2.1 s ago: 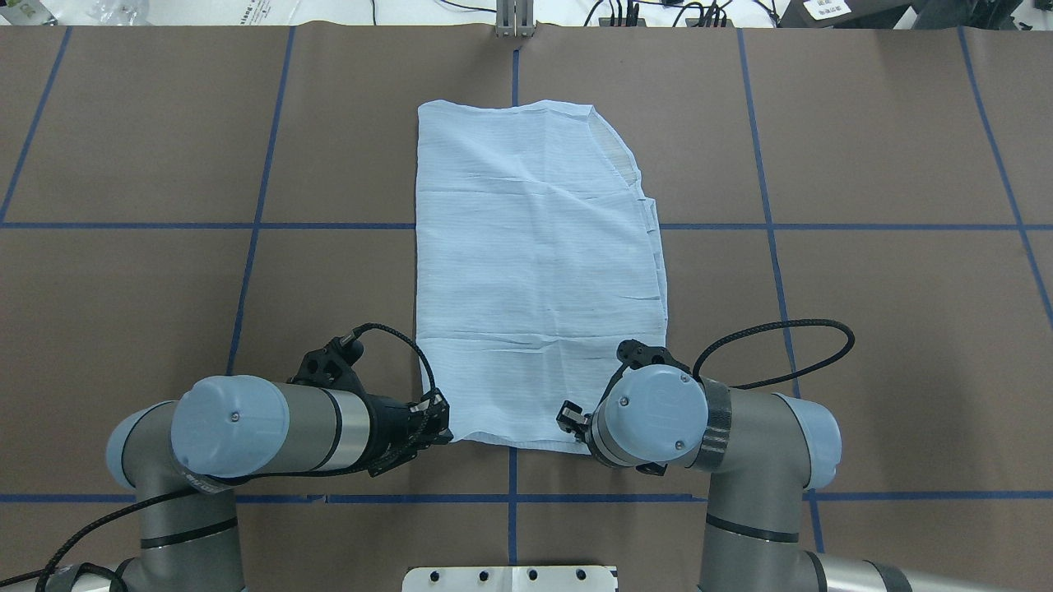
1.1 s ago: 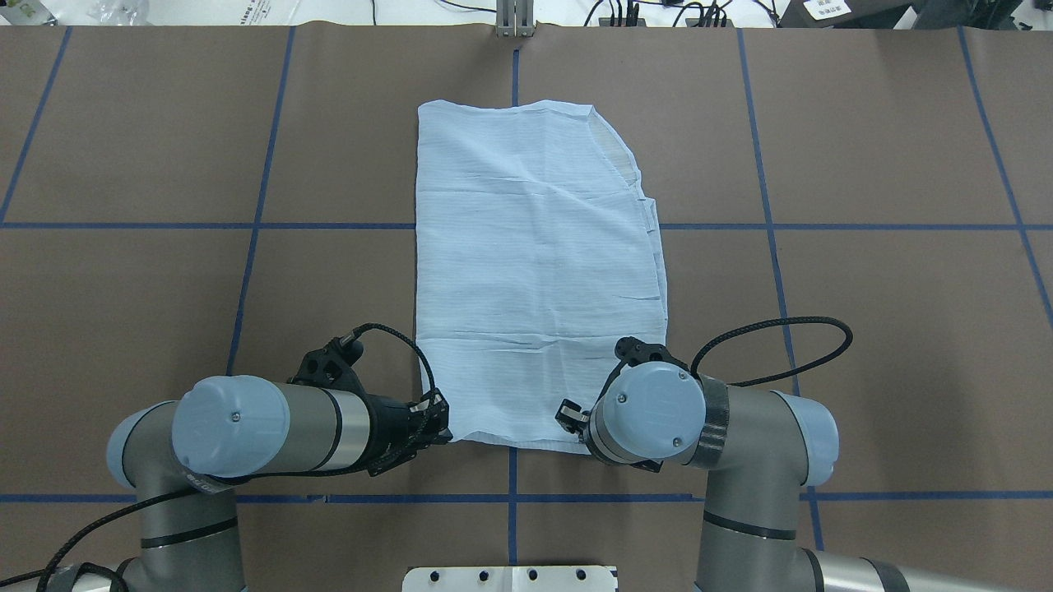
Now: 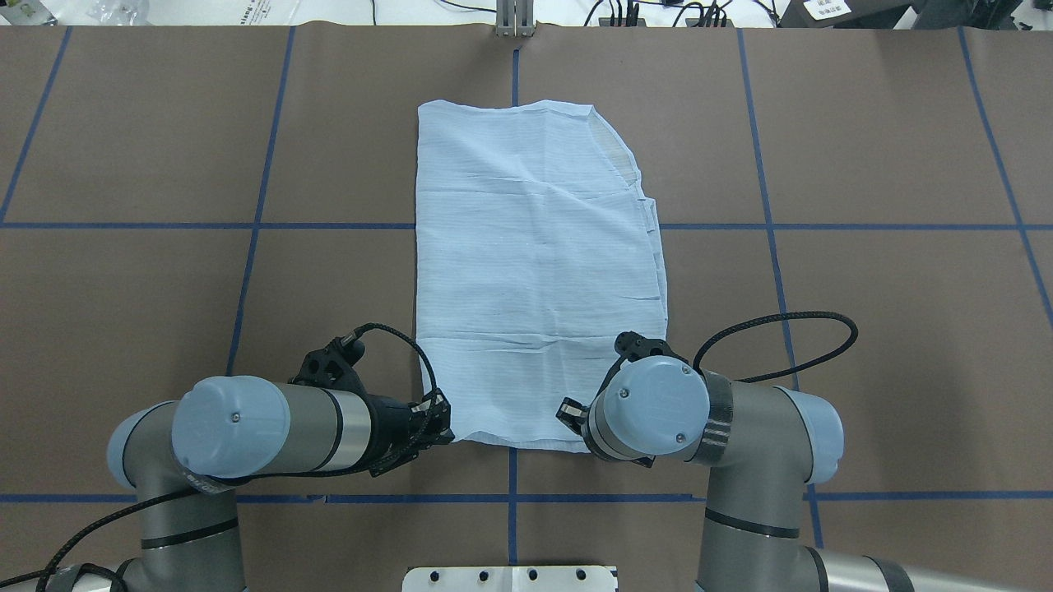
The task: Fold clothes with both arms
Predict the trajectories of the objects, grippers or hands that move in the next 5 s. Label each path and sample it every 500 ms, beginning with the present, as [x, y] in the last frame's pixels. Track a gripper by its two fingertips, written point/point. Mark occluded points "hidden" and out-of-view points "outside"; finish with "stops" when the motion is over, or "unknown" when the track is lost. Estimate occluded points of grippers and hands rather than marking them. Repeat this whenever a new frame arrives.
light blue shirt: [535, 276] [534, 278] [528, 289] [526, 348] [524, 394] [522, 405] [523, 373] [525, 340] [524, 333] stops
robot's left gripper: [449, 434]/[449, 433] [445, 431]/[446, 430] [430, 440]/[431, 439] [415, 492]/[415, 491] [416, 566]/[417, 565] [411, 520]/[412, 519] [416, 375]/[417, 375] [421, 309]/[422, 308] [411, 276]/[412, 275] [414, 249]/[414, 249] [414, 249]/[415, 248]
robot's right gripper: [595, 439]/[595, 439] [593, 429]/[593, 429] [607, 437]/[607, 437] [613, 495]/[613, 495] [610, 540]/[610, 540] [612, 476]/[613, 476] [602, 351]/[602, 352] [590, 272]/[590, 272] [559, 246]/[559, 246] [561, 237]/[561, 237] [549, 230]/[559, 234]

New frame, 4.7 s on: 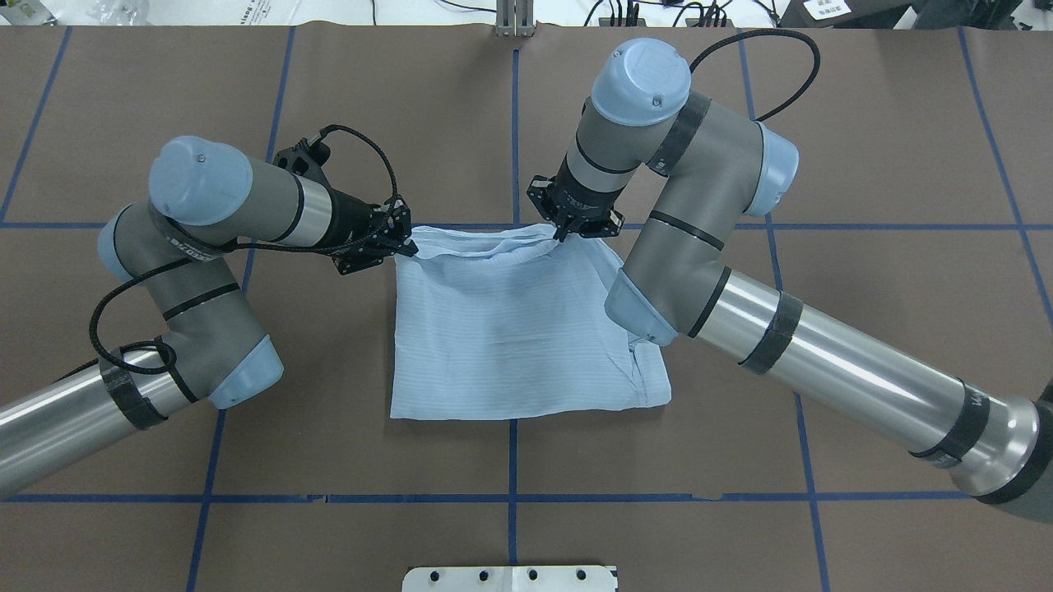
robot's left gripper: [413, 249]/[414, 248] [413, 251]/[424, 241] [383, 236]/[422, 198] [329, 217]/[373, 179] [228, 172]/[281, 149] [70, 133]/[132, 130] outside outside outside outside outside
robot's right gripper: [559, 235]/[559, 236] [543, 224]/[564, 234] [527, 203]/[583, 229] [560, 177]/[620, 201] [710, 134]/[777, 139] [895, 125]/[963, 118] [1048, 187]/outside outside outside outside outside

